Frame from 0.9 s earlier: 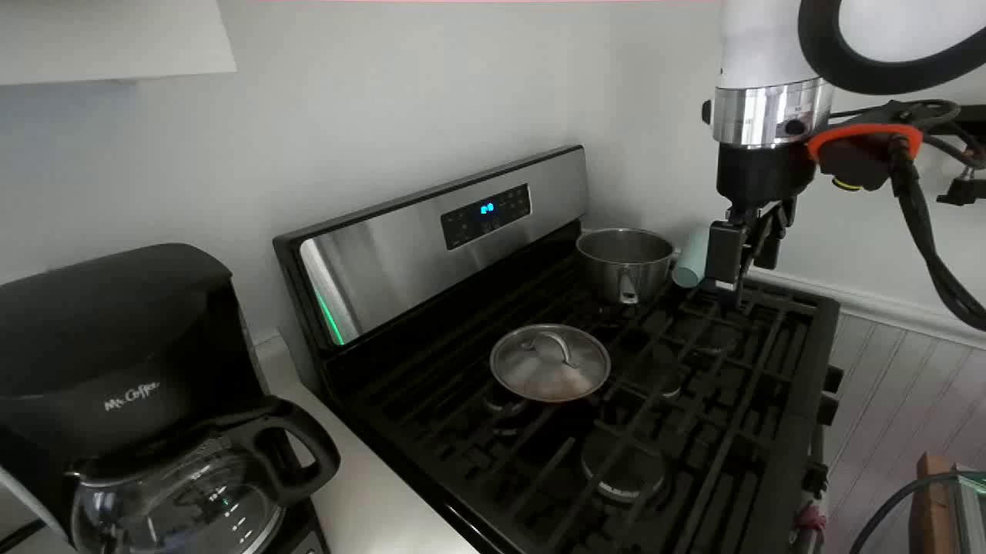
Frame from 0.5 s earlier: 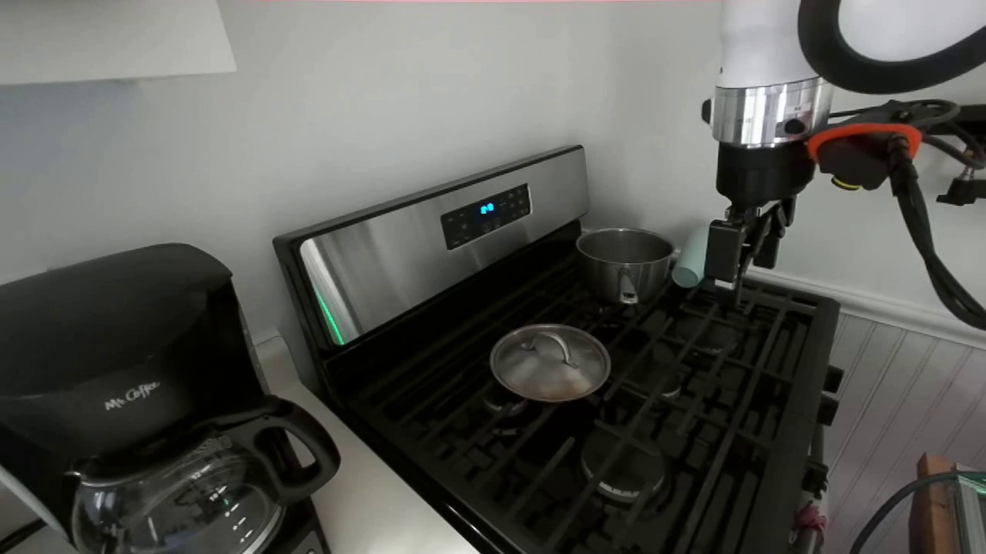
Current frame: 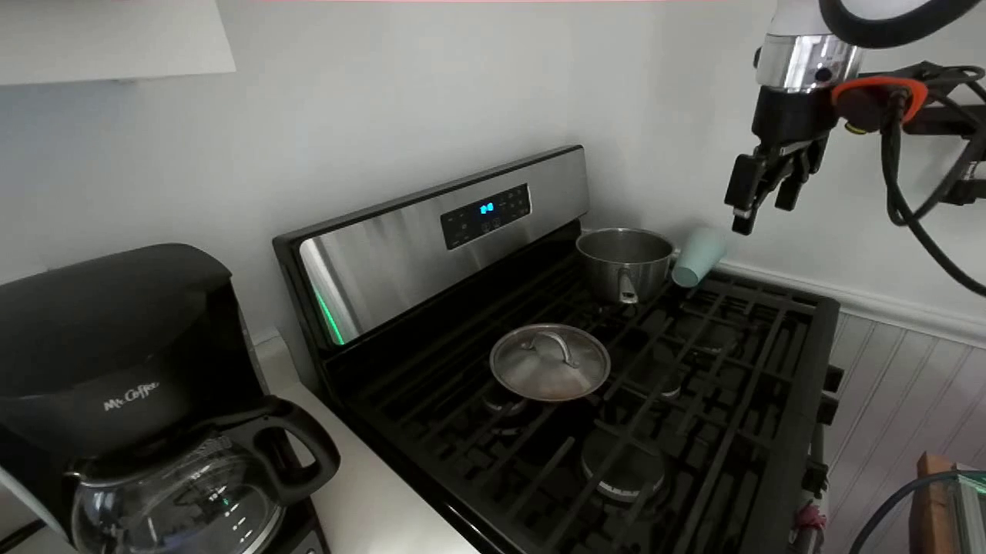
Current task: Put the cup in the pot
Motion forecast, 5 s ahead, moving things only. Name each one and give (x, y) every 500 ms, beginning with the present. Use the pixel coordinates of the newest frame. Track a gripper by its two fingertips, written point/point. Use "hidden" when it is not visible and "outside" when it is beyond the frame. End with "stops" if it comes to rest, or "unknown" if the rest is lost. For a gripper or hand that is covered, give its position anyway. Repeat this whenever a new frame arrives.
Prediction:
gripper: (782, 208)/(742, 231) (786, 204)/(747, 216) (792, 194)/(755, 208) (793, 193)/(758, 210) (766, 199)/(736, 218) (749, 220)/(724, 240) (747, 221)/(722, 241) (733, 228)/(709, 248) (722, 235)/(700, 253) (715, 236)/(694, 250) (712, 240)/(692, 253)

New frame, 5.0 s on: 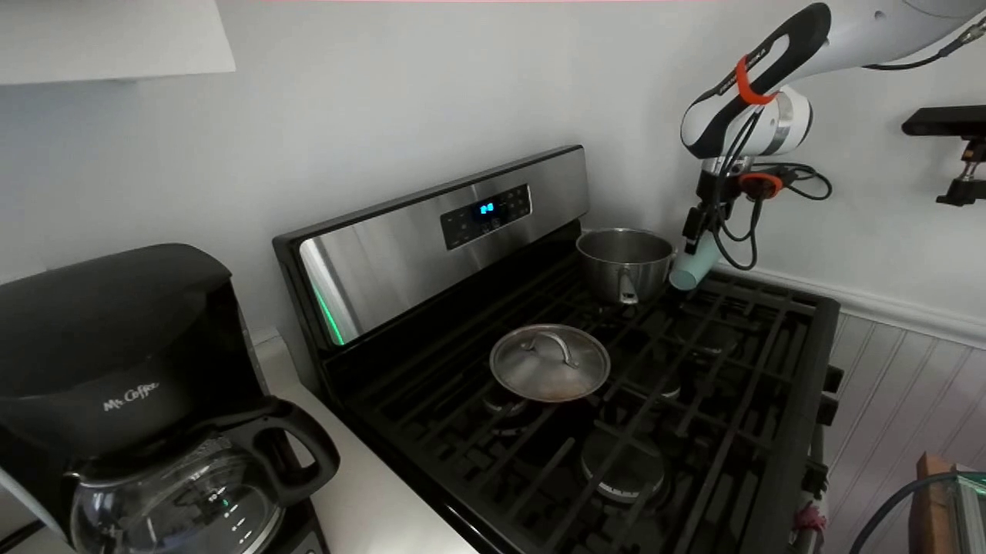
light teal cup: (695, 259) (696, 256) (697, 253) (698, 248) (699, 234) (701, 220) (681, 214) (657, 211) (641, 216) (636, 232) (632, 248)
gripper: (712, 240)/(692, 253) (709, 246)/(690, 256) (699, 248)/(688, 251) (694, 244)/(692, 245) (698, 248)/(697, 249) (698, 228)/(698, 230) (688, 189)/(688, 191) (644, 199)/(644, 201) (635, 228)/(635, 230) (625, 243)/(625, 245) (628, 248)/(627, 254)

